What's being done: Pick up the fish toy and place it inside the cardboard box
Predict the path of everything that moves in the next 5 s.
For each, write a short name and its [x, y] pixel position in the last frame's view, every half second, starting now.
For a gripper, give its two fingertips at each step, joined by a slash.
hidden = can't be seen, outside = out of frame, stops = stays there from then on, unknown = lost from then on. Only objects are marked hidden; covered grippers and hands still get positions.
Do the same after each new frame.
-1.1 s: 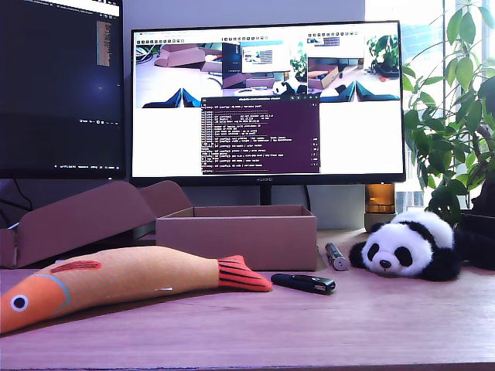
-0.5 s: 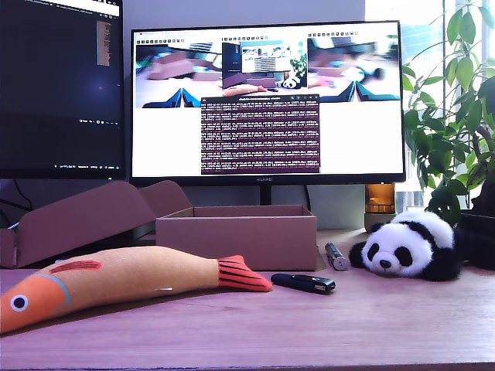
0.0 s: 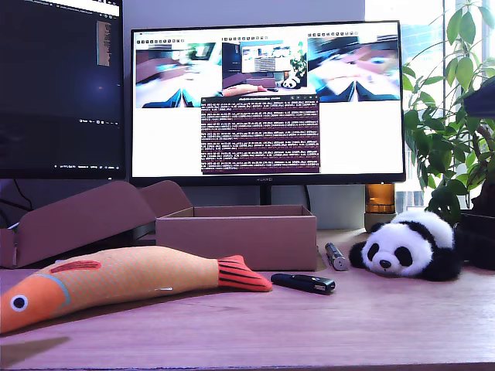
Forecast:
orange plush fish toy: [130, 279] [130, 279] [130, 279] [130, 279] [126, 275] [121, 270] [132, 277] [160, 260] [212, 116] [235, 101] [251, 119]
left gripper: outside [31, 195]/[28, 192] [72, 223]/[63, 226] [118, 202]/[93, 203] [127, 244]/[97, 232] [117, 296]/[89, 272] [118, 299]/[101, 277] [143, 279]/[128, 261] [198, 140]/[183, 130] [222, 125]/[207, 117] [238, 141]/[223, 134]
right gripper: [468, 114]/[464, 100] [464, 130]/[459, 115] [463, 149]/[457, 134] [465, 151]/[459, 137] [466, 155]/[461, 140] [467, 157]/[462, 143] [464, 148]/[459, 134] [464, 148]/[459, 134] [463, 146]/[457, 131] [463, 135]/[459, 120] [464, 121]/[461, 107]

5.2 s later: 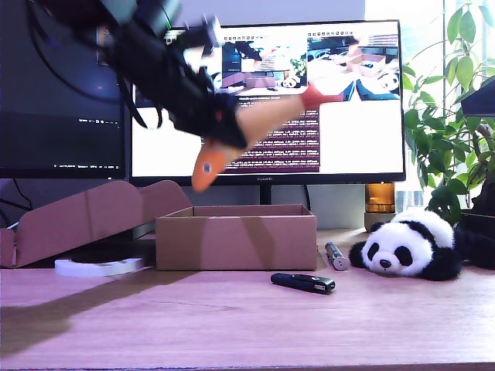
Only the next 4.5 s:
orange plush fish toy: [258, 126] [251, 143] [245, 160] [242, 188] [242, 234] stops
left gripper: [244, 148]/[230, 141] [239, 154]/[220, 149] [234, 161]/[211, 158] [229, 168]/[205, 166] [224, 173]/[205, 173] [182, 151]/[168, 151] [139, 130]/[131, 128] [98, 107]/[94, 105] outside outside

